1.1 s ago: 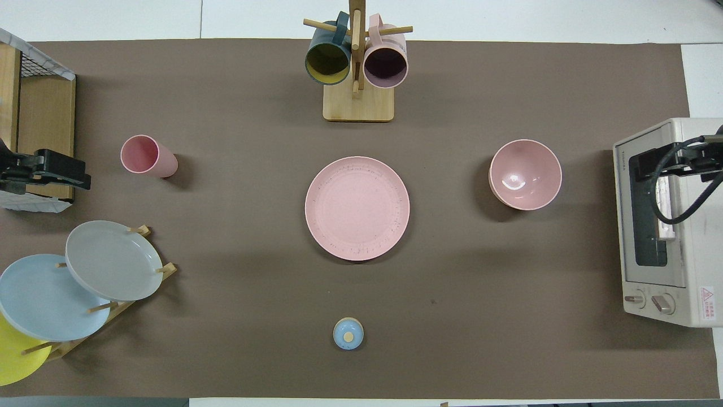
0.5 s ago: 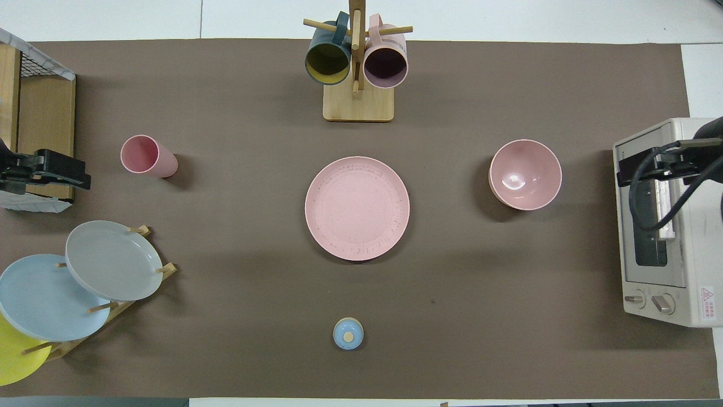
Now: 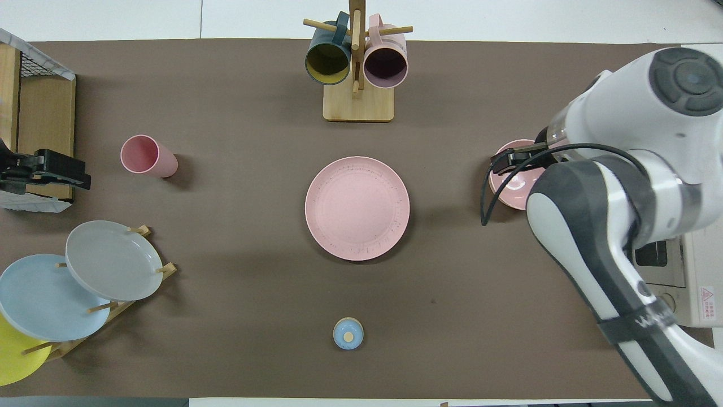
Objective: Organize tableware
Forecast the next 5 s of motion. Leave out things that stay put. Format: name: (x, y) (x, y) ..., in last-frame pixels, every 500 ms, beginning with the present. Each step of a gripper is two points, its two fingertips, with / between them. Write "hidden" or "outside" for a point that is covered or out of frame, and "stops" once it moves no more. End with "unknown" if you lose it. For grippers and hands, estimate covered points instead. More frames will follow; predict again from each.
pink bowl: (525, 174) (525, 174) (525, 174) hidden (376, 203) (358, 208) stops
pink cup: (148, 156) (148, 156) (148, 156) (148, 156) (148, 156) (148, 156) (148, 156) (148, 156) (154, 155) (188, 148) (272, 163)
robot's left gripper: (83, 181)/(22, 186) (83, 181)/(22, 186) (83, 181)/(22, 186) (83, 181)/(21, 186) (116, 149)/(62, 153) (161, 139)/(117, 143) (187, 149)/(144, 152) (186, 160)/(159, 163) (165, 154)/(163, 154) (173, 137)/(170, 137) (343, 173)/(340, 174)
robot's right gripper: (550, 164)/(501, 170) (515, 182)/(475, 187) (504, 186)/(485, 190) (482, 177)/(481, 178) (358, 201)/(356, 201) (324, 205)/(322, 205) (329, 209)/(319, 208) (385, 170)/(339, 166) (550, 143)/(491, 145) (633, 164)/(572, 167) (652, 174)/(592, 177)

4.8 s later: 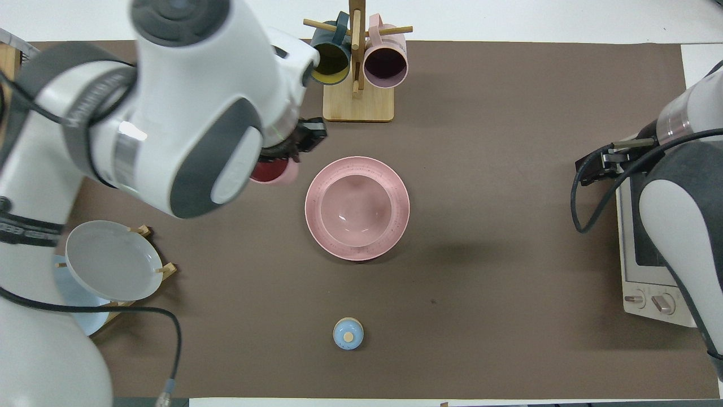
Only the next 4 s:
pink cup: (272, 163) hidden hidden hidden hidden (355, 206) stops
robot's left gripper: (282, 151)/(280, 152) (365, 187)/(363, 188) (370, 197)/(367, 198) (369, 199)/(367, 200) (372, 199)/(362, 202) (339, 170)/(292, 188) (140, 167)/(75, 181) (89, 182)/(27, 189) (89, 192)/(27, 198)
robot's right gripper: (644, 175)/(583, 179) (652, 179)/(594, 183) (655, 182)/(597, 185) (663, 185)/(605, 186) (667, 186)/(608, 189) (672, 179)/(613, 182) (687, 176)/(627, 178) (703, 177)/(644, 174) (701, 178)/(642, 174)

